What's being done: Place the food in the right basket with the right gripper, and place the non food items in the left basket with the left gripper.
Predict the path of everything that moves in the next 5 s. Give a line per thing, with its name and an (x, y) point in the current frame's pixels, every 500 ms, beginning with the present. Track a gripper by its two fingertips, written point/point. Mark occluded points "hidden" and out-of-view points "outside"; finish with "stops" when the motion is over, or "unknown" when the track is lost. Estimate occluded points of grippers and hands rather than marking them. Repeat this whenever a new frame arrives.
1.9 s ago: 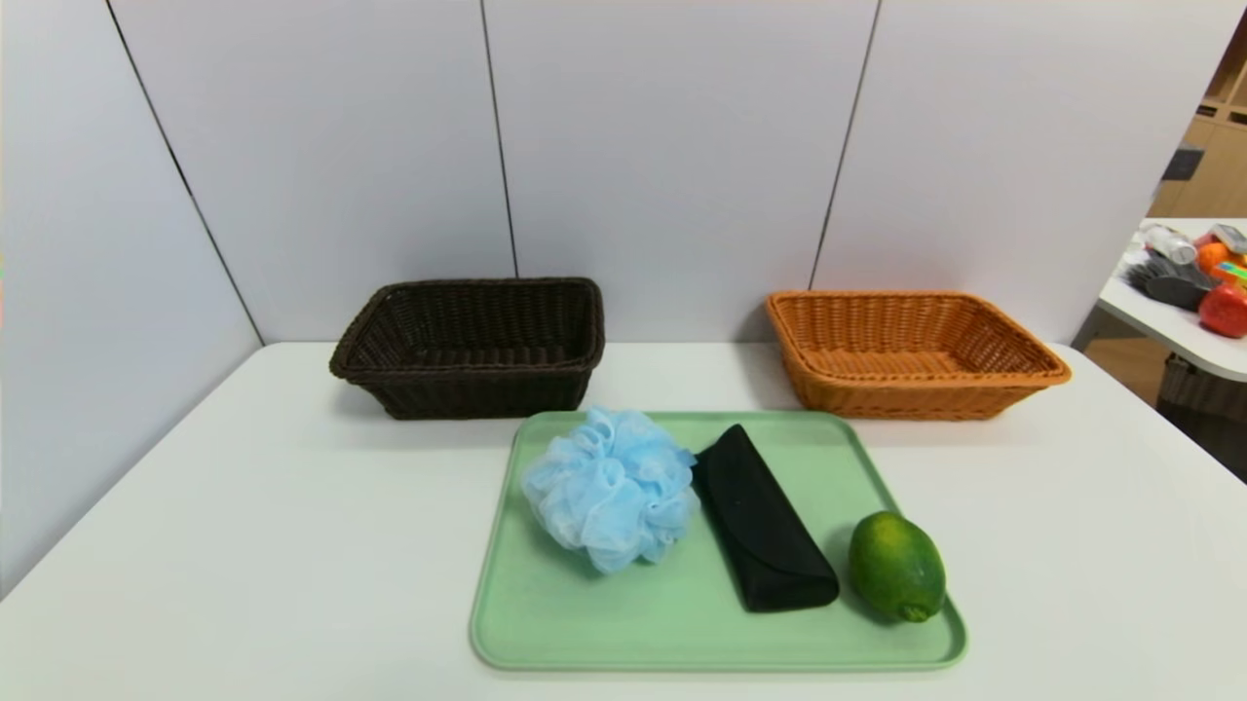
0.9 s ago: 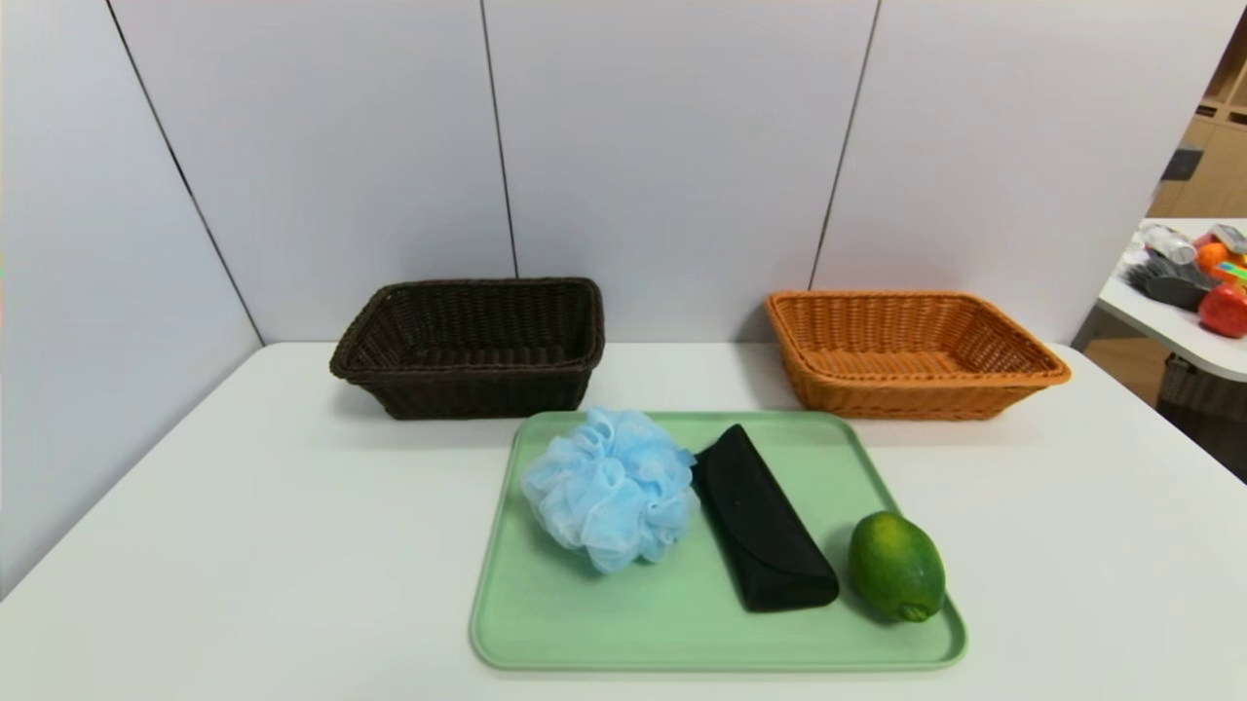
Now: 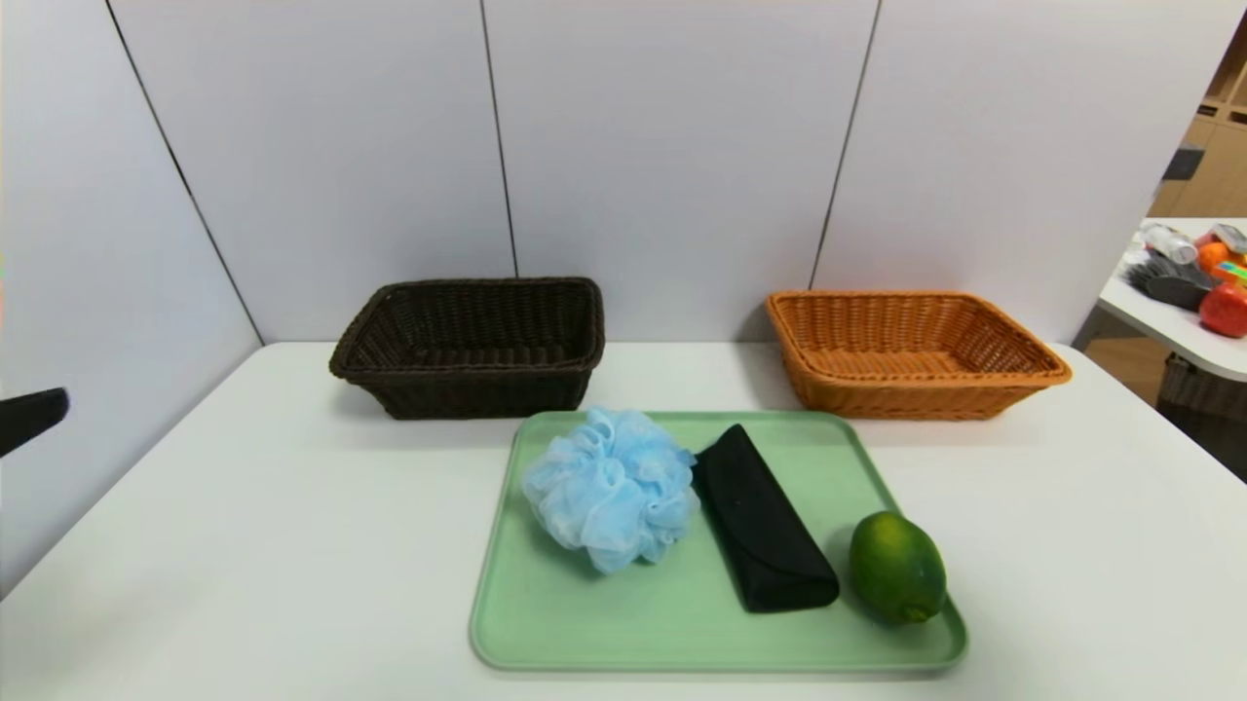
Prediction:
robot's left gripper: outside/(50, 395) (141, 337)/(262, 357) (262, 377)/(375, 398) (285, 410)/(394, 433) (289, 414)/(397, 435) (299, 405)/(406, 424) (303, 405)/(410, 425) (304, 405)/(411, 425) (306, 407)/(412, 427) (308, 395)/(415, 414) (308, 396)/(414, 414)
robot's right gripper: outside (1061, 326)/(1178, 340) (981, 457)/(1107, 470) (899, 505)/(1037, 527) (862, 536)/(999, 549) (844, 553)/(977, 565) (846, 556)/(978, 568) (846, 560)/(975, 572) (840, 567)/(966, 578) stops

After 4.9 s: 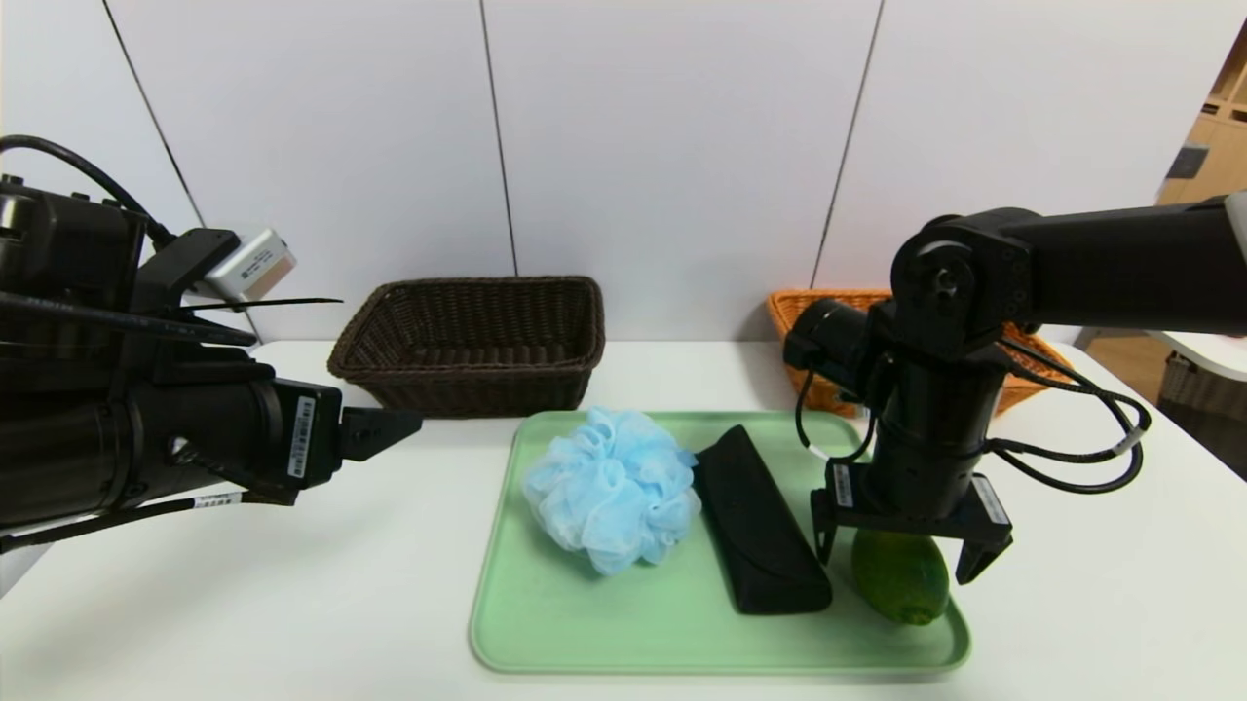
green lime: (898, 569) (901, 573) (903, 577) (870, 485) (875, 340) (904, 289) (910, 309) (900, 342) (905, 358) (919, 366) (922, 368)
robot's left gripper: (308, 395)/(414, 414) (308, 395)/(414, 414) (306, 396)/(412, 415) (306, 399)/(412, 417) (303, 416)/(409, 436) (297, 433)/(403, 455) (295, 431)/(402, 453) (294, 431)/(401, 453) (293, 434)/(400, 456) (291, 430)/(398, 451) (280, 423)/(391, 445)
robot's right gripper: (835, 570)/(960, 580) (861, 573)/(937, 578) (872, 587)/(947, 590) (830, 514)/(904, 519) (823, 341)/(888, 354) (896, 259)/(946, 283) (896, 295)/(940, 318) (900, 301)/(946, 325) (895, 291)/(959, 325) (905, 288)/(987, 320) (949, 299)/(1054, 295)

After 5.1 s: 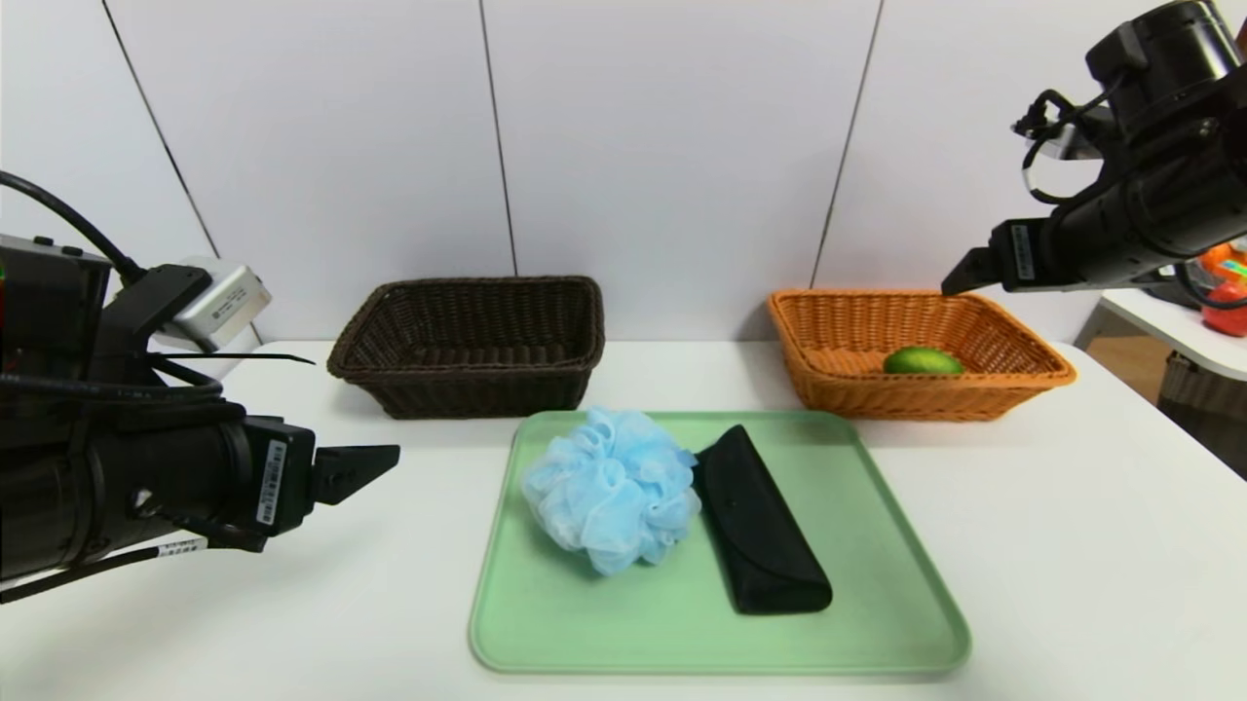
blue bath sponge: (610, 491) (610, 491) (610, 491) (610, 491) (611, 490) (619, 493) (625, 498) (634, 501) (639, 501) (641, 495) (648, 477)
robot's left gripper: (282, 424)/(392, 448) (330, 433)/(438, 474) (427, 431)/(529, 484) (515, 421)/(613, 472) (556, 429)/(647, 477) (565, 446)/(652, 496) (576, 464)/(662, 510) (591, 469)/(678, 513) (601, 474)/(681, 515) (621, 484)/(659, 503) (631, 470)/(669, 488)
robot's right gripper: (955, 303)/(1061, 295) (992, 350)/(1101, 320) (1008, 377)/(1122, 335) (1013, 409)/(1126, 362) (1026, 422)/(1140, 374) (1026, 425)/(1140, 377) stops

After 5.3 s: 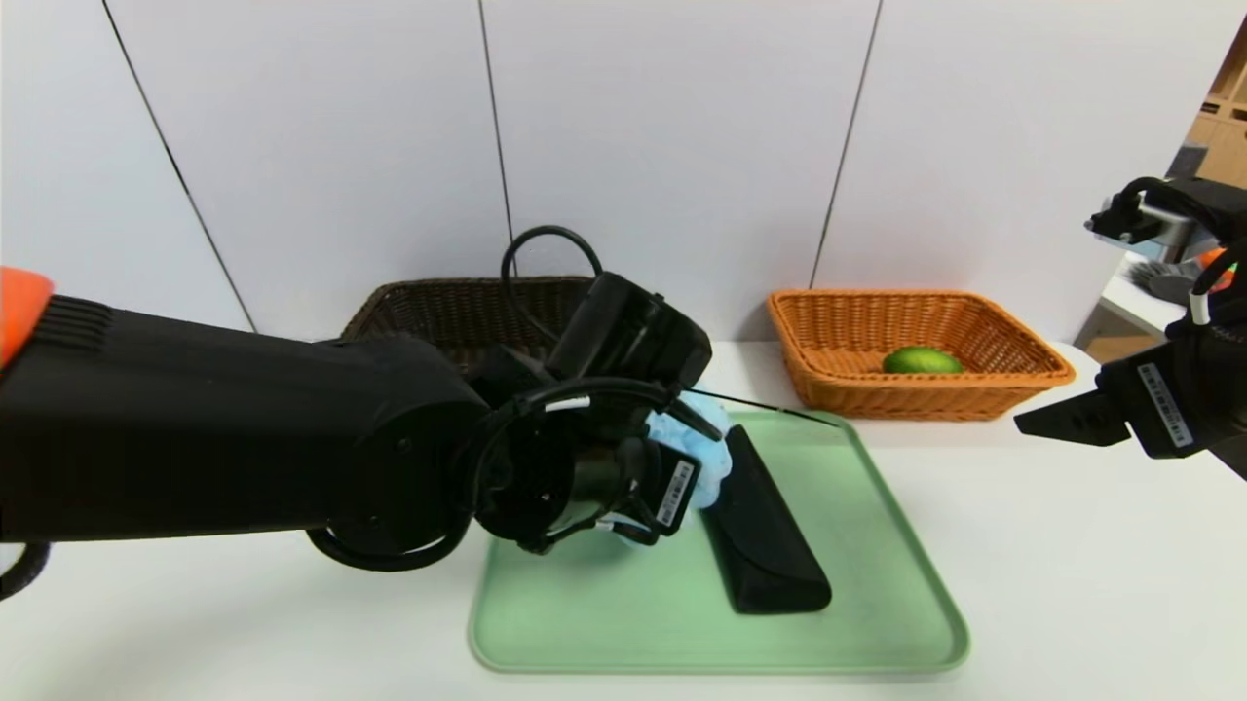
blue bath sponge: (653, 463) (545, 279) (446, 227) (418, 261) (419, 314) (421, 335) (421, 335) (421, 335) hidden (421, 335) (421, 335)
robot's left gripper: (629, 448)/(669, 466) (526, 278)/(566, 285) (410, 221)/(447, 222) (386, 273)/(438, 275) (378, 276)/(450, 278) (372, 271)/(454, 273) (437, 241)/(530, 249) (547, 268)/(658, 282) (632, 380)/(751, 394) (676, 470)/(791, 473) (683, 506)/(793, 506)

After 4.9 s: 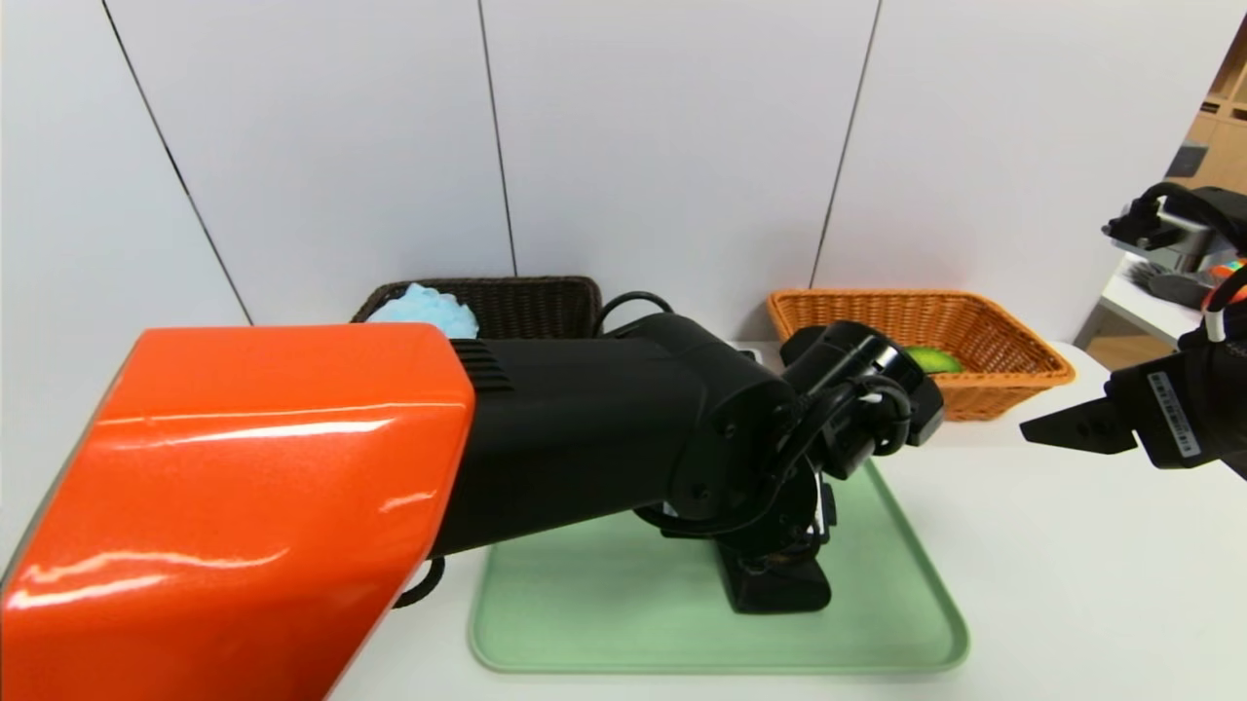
black glasses case: (756, 524) (756, 524) (756, 524) (755, 524) (754, 524) (756, 526) (758, 530) (741, 472) (655, 345) (560, 254) (509, 277)
robot's left gripper: (683, 500)/(794, 502) (688, 506)/(796, 505) (694, 505)/(800, 506) (693, 509)/(796, 515) (690, 513)/(791, 519) (704, 513)/(777, 519) (719, 511)/(762, 514) (706, 454)/(738, 456) (626, 333)/(656, 333) (527, 256)/(555, 252) (479, 280)/(503, 277)
robot's right gripper: (1036, 443)/(1155, 403) (1040, 445)/(1161, 404) (1049, 463)/(1170, 421) (1061, 466)/(1183, 423) (1063, 465)/(1185, 423) (1065, 473)/(1187, 429) (1066, 479)/(1188, 436) (1074, 484)/(1196, 442) stops

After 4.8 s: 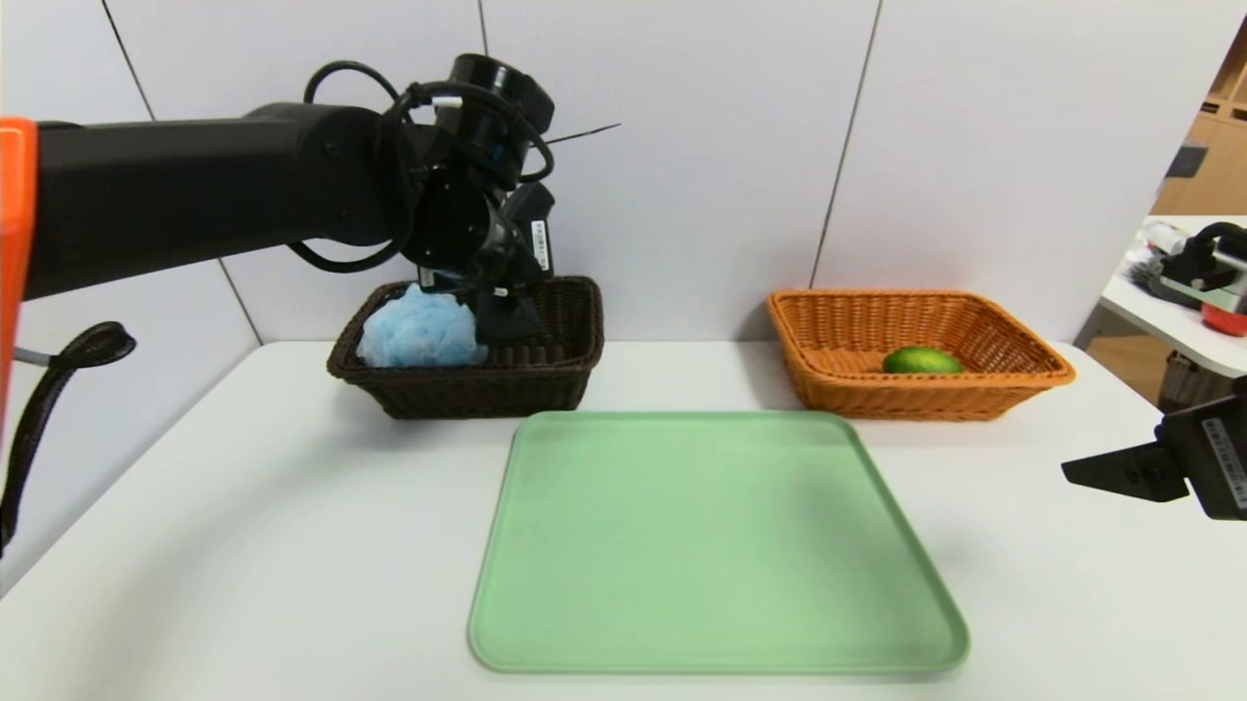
black glasses case: (514, 265) (501, 296) (502, 310) stops
robot's left gripper: (489, 267)/(514, 264) (476, 295)/(497, 291) (478, 300)/(499, 297) (481, 295)/(502, 292) (462, 284)/(520, 278) (436, 239)/(515, 234) (392, 184)/(488, 184) (329, 198)/(444, 204) (148, 200)/(298, 196) outside/(78, 267) outside
robot's right gripper: (1077, 484)/(1200, 442) (1084, 498)/(1207, 455) (1084, 502)/(1208, 459) (1081, 503)/(1204, 460) (1077, 503)/(1199, 460) (1059, 472)/(1183, 434) (1060, 470)/(1187, 434) (1087, 481)/(1218, 446) (1155, 498)/outside outside outside

